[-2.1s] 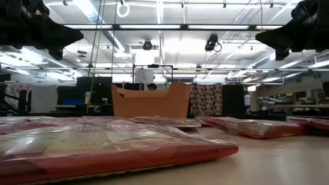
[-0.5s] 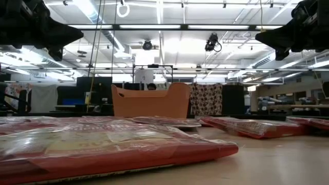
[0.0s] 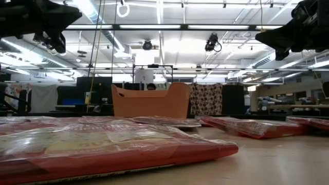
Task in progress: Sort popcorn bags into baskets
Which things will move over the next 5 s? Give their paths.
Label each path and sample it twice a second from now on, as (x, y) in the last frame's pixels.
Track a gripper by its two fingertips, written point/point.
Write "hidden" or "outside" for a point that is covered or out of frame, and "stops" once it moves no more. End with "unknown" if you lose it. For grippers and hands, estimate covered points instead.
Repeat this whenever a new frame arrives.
red popcorn bag: (93, 121) (93, 121) (93, 121) (93, 121) (93, 121) (104, 107) (115, 93) (141, 64) (158, 73) hidden hidden
robot's left gripper: (83, 15)/(81, 12) (96, 12)/(94, 9) (103, 84)/(98, 86) (106, 109)/(92, 121) (101, 113)/(88, 125) (99, 121)/(94, 126) (97, 108)/(97, 108) (126, 59)/(126, 59) (148, 71)/(148, 71) (141, 90)/(142, 93) (148, 79)/(145, 82)

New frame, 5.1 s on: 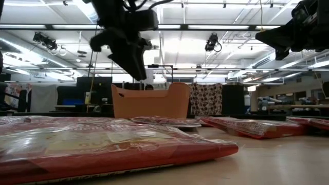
red popcorn bag: (164, 122) (164, 122) (168, 122) (175, 122) (166, 59) (149, 77) hidden hidden hidden hidden hidden
robot's left gripper: (144, 80)/(141, 81) (145, 100)/(140, 110) (160, 115)/(146, 127) (156, 122)/(152, 126) (148, 60)/(148, 60) (141, 77)/(141, 77) (149, 79)/(150, 82) (159, 72)/(158, 76) (137, 89)/(133, 92) (126, 86)/(122, 88) (95, 102)/(93, 99)
robot's right gripper: (255, 37)/(255, 37) (255, 36)/(255, 36) (255, 35)/(254, 35) (255, 33)/(255, 34) (255, 33)/(255, 33) (255, 33)/(255, 33) (255, 33)/(255, 33) (255, 33)/(255, 33) (257, 18)/(257, 19) (247, 41)/(246, 42) (231, 49)/(231, 50)

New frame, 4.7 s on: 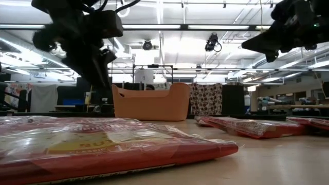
red popcorn bag: (90, 126) (90, 126) (104, 125) (118, 124) (130, 119) (138, 97) (147, 76) (152, 68) (151, 80) hidden hidden
red popcorn bag: (98, 152) (98, 152) (107, 153) (117, 155) (125, 157) (129, 158) (134, 159) (136, 160) stops
robot's left gripper: (108, 90)/(103, 90) (88, 112)/(86, 108) (67, 131)/(69, 119) (76, 127)/(84, 113) (90, 128)/(91, 126) (112, 91)/(113, 89) (137, 72)/(137, 71) (138, 63)/(139, 63) (142, 73)/(142, 73) (145, 88)/(144, 89) (151, 77)/(148, 82)
robot's right gripper: (240, 46)/(240, 47) (227, 52)/(227, 52) (227, 56)/(227, 56) (229, 60)/(229, 60) (231, 61)/(230, 61) (220, 67)/(219, 67) (200, 73)/(200, 73) (202, 77)/(202, 77) stops

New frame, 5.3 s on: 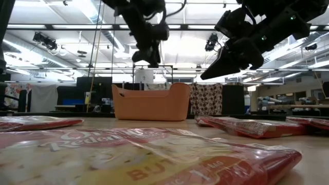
robot's left gripper: (160, 62)/(158, 68) (153, 62)/(152, 66) (128, 64)/(124, 67) (87, 81)/(80, 85) (73, 83)/(69, 87) (15, 85)/(13, 85) outside outside outside outside outside
robot's right gripper: (202, 78)/(202, 78) (201, 78)/(201, 78) (201, 79)/(201, 79) (202, 81)/(202, 80) (203, 87)/(203, 85) (230, 100)/(229, 101) (251, 66)/(246, 69) (265, 67)/(259, 69) (263, 66)/(257, 68) (243, 60)/(239, 61) (228, 57)/(224, 57)

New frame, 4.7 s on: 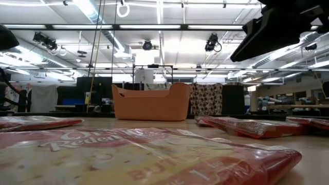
red popcorn bag: (33, 123) (35, 123) (68, 119) (105, 91) (139, 66) (152, 79) hidden hidden hidden hidden hidden
red popcorn bag: (220, 122) (220, 122) (220, 122) (220, 122) (220, 122) (220, 122) (220, 122) (220, 122) (220, 122) (220, 122) (208, 122)
robot's left gripper: outside (16, 117)/outside (46, 124)/(44, 126) (84, 85)/(82, 86) (135, 62)/(135, 63) (150, 75)/(150, 76) (151, 85)/(148, 89) (169, 70)/(164, 73) (189, 85)/(191, 86) (178, 100)/(178, 102) (168, 89)/(165, 91)
robot's right gripper: (236, 60)/(232, 60) (224, 55)/(220, 55) (223, 56)/(219, 57) (226, 45)/(221, 46) (222, 55)/(219, 56) (222, 64)/(219, 64) (214, 69)/(213, 68) (235, 99)/(231, 95) (249, 113)/(236, 103) (242, 121)/(230, 111) (214, 100)/(206, 89)

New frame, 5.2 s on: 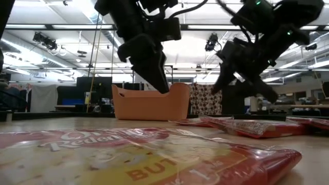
red popcorn bag: (203, 122) (200, 121) (197, 120) (195, 92) (193, 64) (182, 55) (169, 50) (161, 60) (156, 80) (145, 96) hidden
robot's left gripper: (168, 92)/(166, 94) (153, 85)/(151, 86) (157, 81)/(155, 81) (175, 67)/(170, 71) (176, 65)/(174, 68) (167, 60)/(167, 61) (153, 26)/(153, 26) (150, 54)/(150, 54) (155, 78)/(154, 79) (132, 88)/(128, 92) (155, 78)/(151, 78)
robot's right gripper: (221, 104)/(214, 95) (223, 126)/(213, 117) (215, 123)/(215, 123) (212, 90)/(212, 90) (207, 50)/(207, 50) (209, 33)/(206, 38) (218, 42)/(216, 46) (220, 41)/(217, 46) (218, 36)/(216, 42) (218, 35)/(216, 41) (230, 78)/(228, 79)

